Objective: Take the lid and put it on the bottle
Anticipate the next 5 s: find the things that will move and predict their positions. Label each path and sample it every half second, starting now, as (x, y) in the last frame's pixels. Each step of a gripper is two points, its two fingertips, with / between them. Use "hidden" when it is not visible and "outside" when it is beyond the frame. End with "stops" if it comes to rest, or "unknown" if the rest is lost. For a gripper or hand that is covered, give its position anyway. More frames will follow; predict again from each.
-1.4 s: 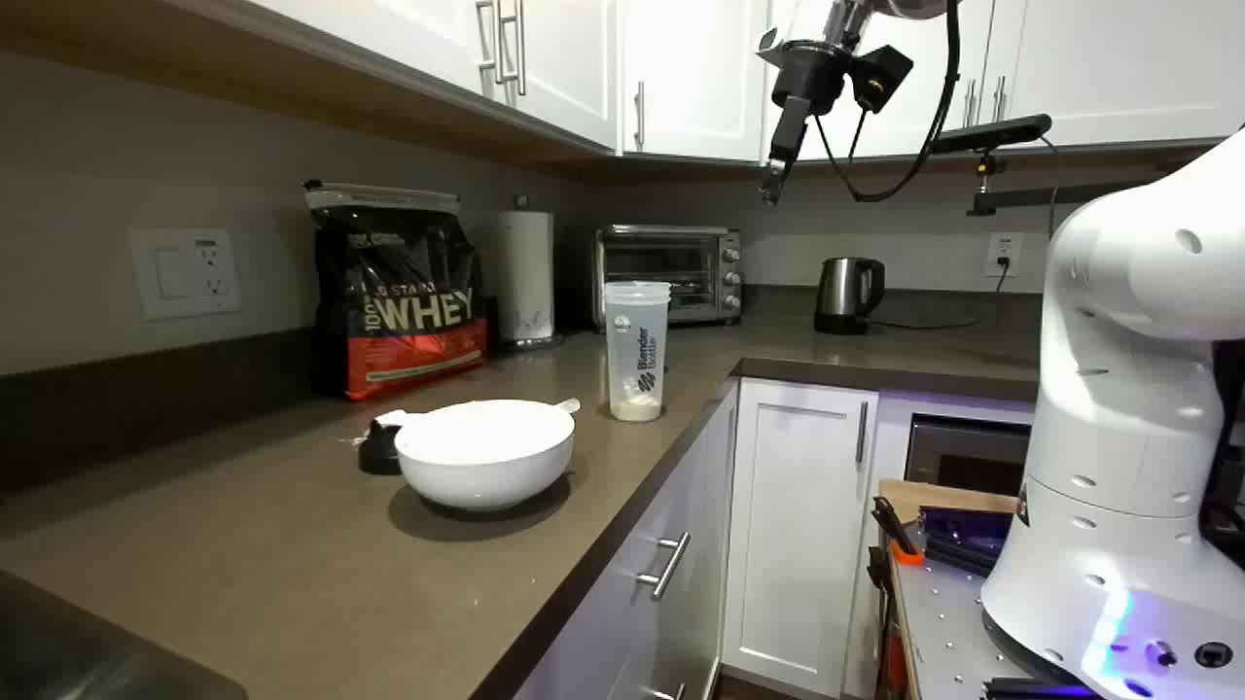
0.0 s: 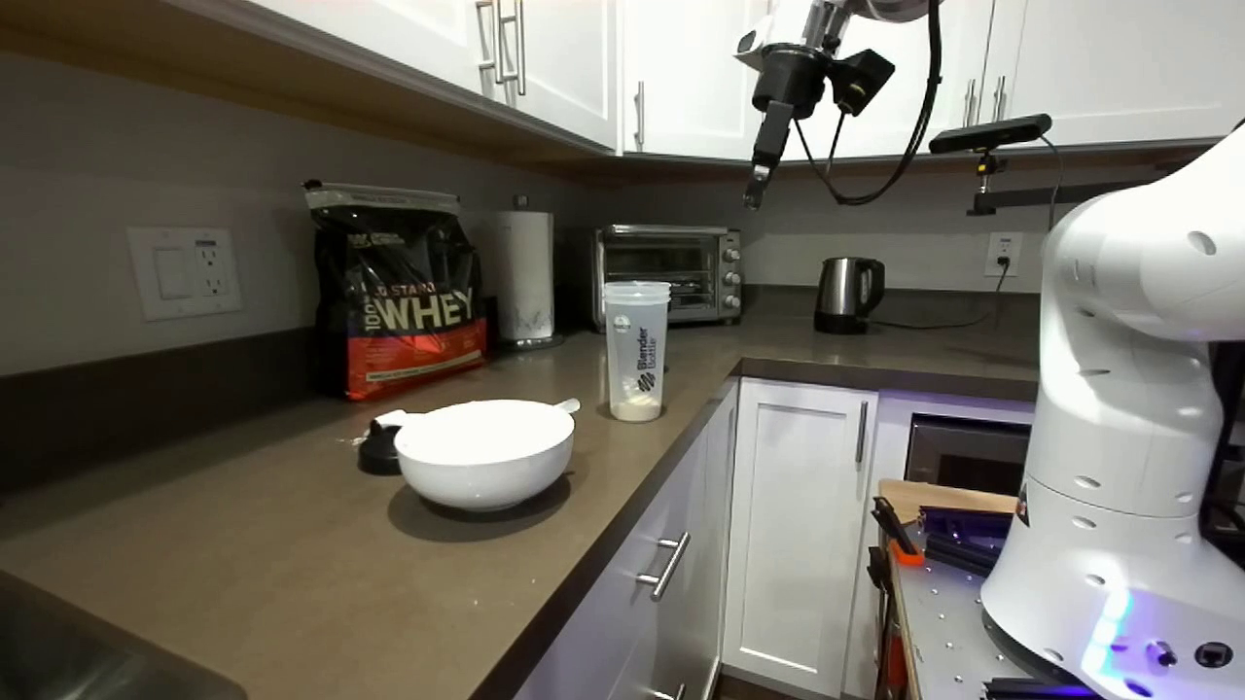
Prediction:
gripper: (751, 210)/(752, 204) (753, 209)/(753, 203) (717, 209)/(721, 202) (651, 222)/(651, 219) (574, 242)/(566, 240) (512, 270)/(497, 272) (477, 285)/(455, 288) (463, 321)/(430, 325) (455, 339)/(419, 345) (451, 351)/(414, 360) (431, 382)/(388, 398)

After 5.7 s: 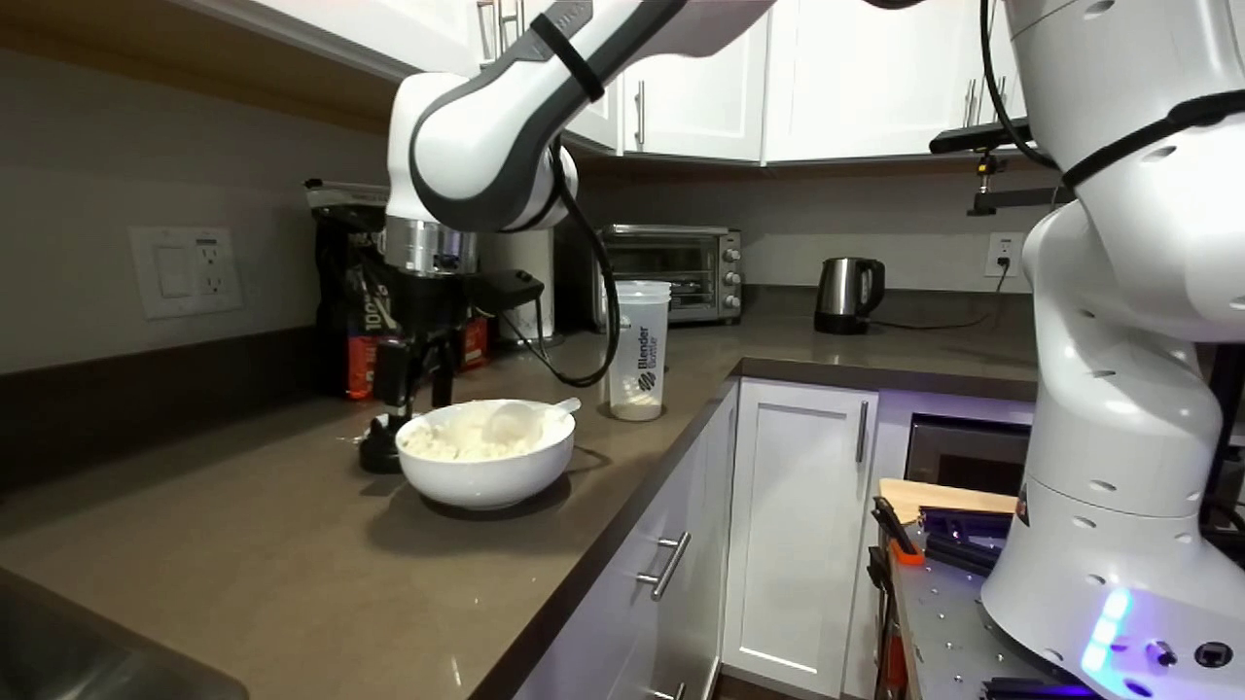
black shaker lid with white cap: (399, 445) (394, 445) (388, 445) (381, 445) (377, 432) (386, 401) (398, 354) (411, 306) (434, 262) (486, 229) (543, 218)
gripper: (440, 409)/(401, 435) (437, 426)/(405, 450) (423, 431)/(406, 443) (421, 431)/(405, 443) (416, 415)/(399, 426) (429, 389)/(413, 399) (445, 352)/(430, 361) (456, 310)/(441, 317) (479, 256)/(466, 262) (523, 225)/(511, 230) (588, 210)/(576, 213)

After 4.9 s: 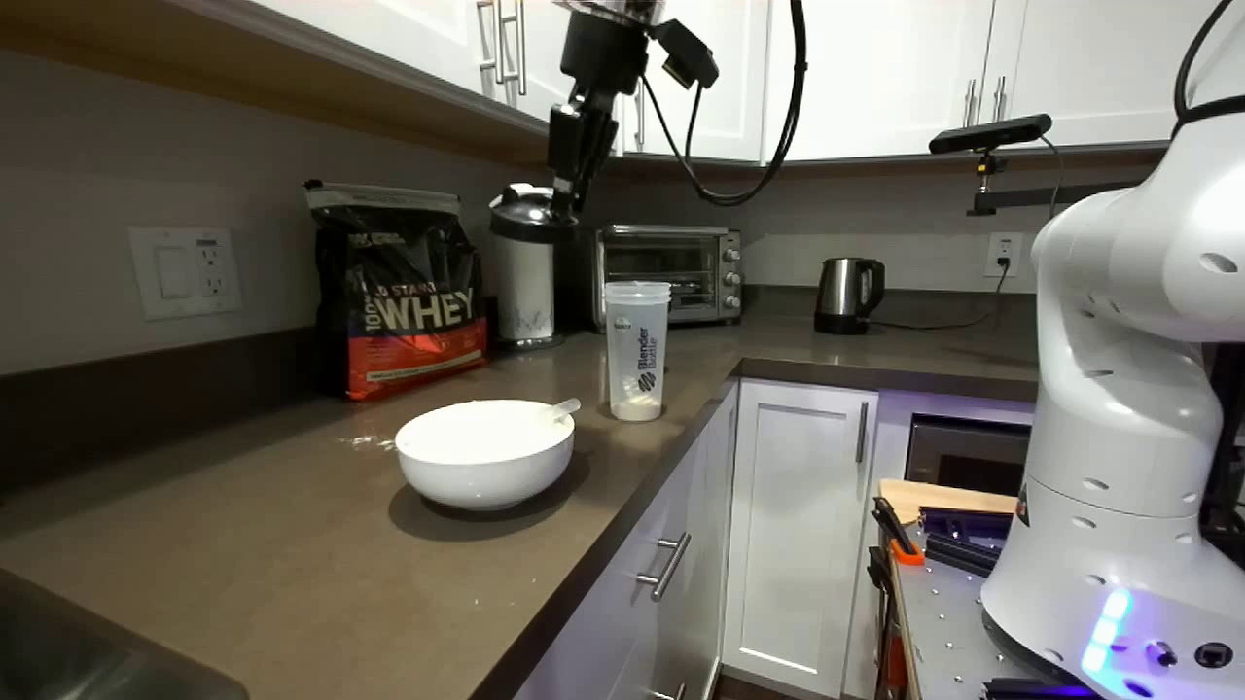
black shaker lid with white cap: (533, 214) (571, 228) (609, 242) (635, 254) (637, 262) (638, 267) (636, 272) stops
gripper: (570, 212)/(558, 216) (632, 220)/(620, 221) (661, 240)/(648, 240) (667, 256)/(653, 256) (668, 263)/(655, 264) (670, 264)/(656, 264) (668, 270)/(655, 272) (663, 269)/(649, 270) (661, 270)/(647, 271) (660, 272)/(646, 274) (671, 268)/(645, 271)

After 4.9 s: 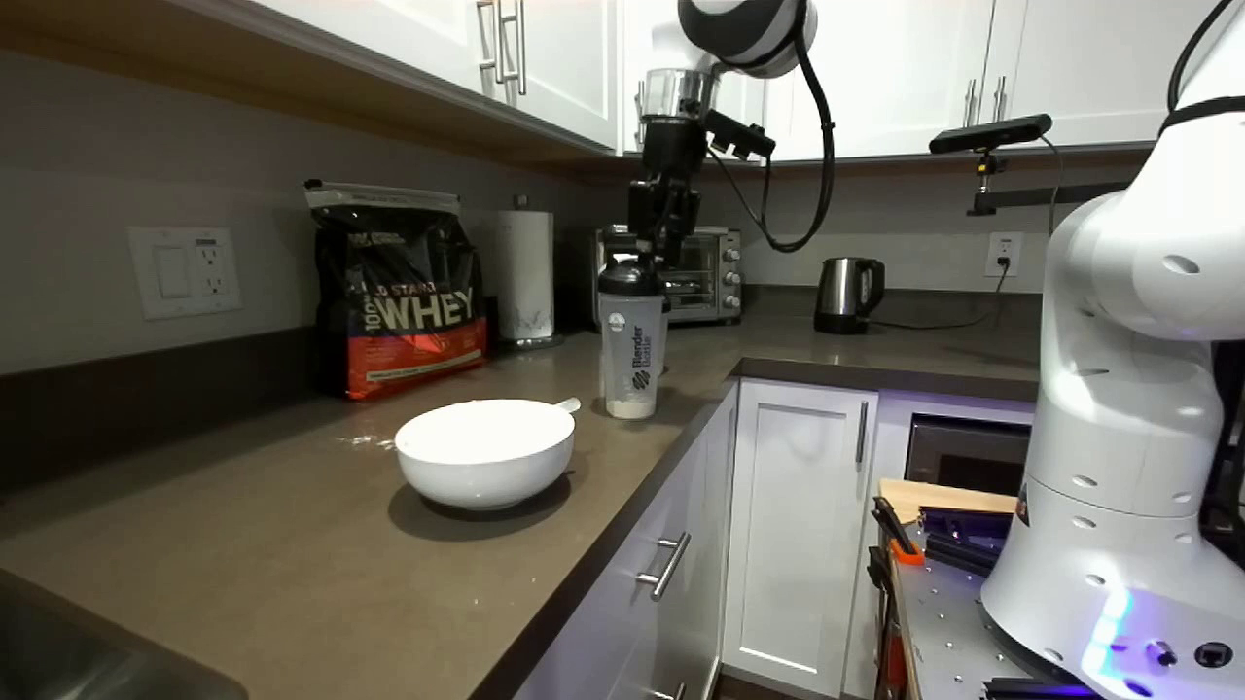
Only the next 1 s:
gripper: (670, 269)/(646, 272) (676, 249)/(644, 252) (687, 237)/(657, 233)

